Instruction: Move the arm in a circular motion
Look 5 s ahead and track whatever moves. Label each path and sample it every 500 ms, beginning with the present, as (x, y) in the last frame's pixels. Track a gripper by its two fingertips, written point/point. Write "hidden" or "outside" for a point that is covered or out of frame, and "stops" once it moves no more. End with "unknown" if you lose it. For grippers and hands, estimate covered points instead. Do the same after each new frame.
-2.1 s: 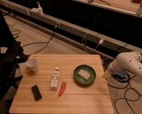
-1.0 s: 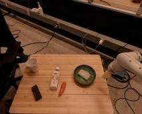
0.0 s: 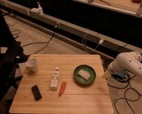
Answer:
robot's right gripper: (103, 77)/(110, 68) (104, 73)/(107, 69) (102, 64)/(103, 64) (88, 66)/(88, 66) (84, 76)/(84, 76) (102, 77)/(102, 76) (101, 66)/(101, 65) (85, 71)/(85, 70) (85, 84)/(85, 83) (103, 77)/(104, 76) (99, 69)/(99, 68)

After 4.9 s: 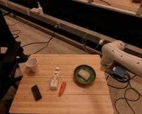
robot's right gripper: (101, 70)/(102, 69) (87, 71)/(87, 71) (85, 83)/(84, 82) (104, 80)/(104, 79) (102, 67)/(102, 67) (82, 67)/(82, 66) (77, 77)/(77, 77) (92, 81)/(92, 80) (103, 68)/(103, 67) (82, 62)/(83, 62) (76, 75)/(76, 74)

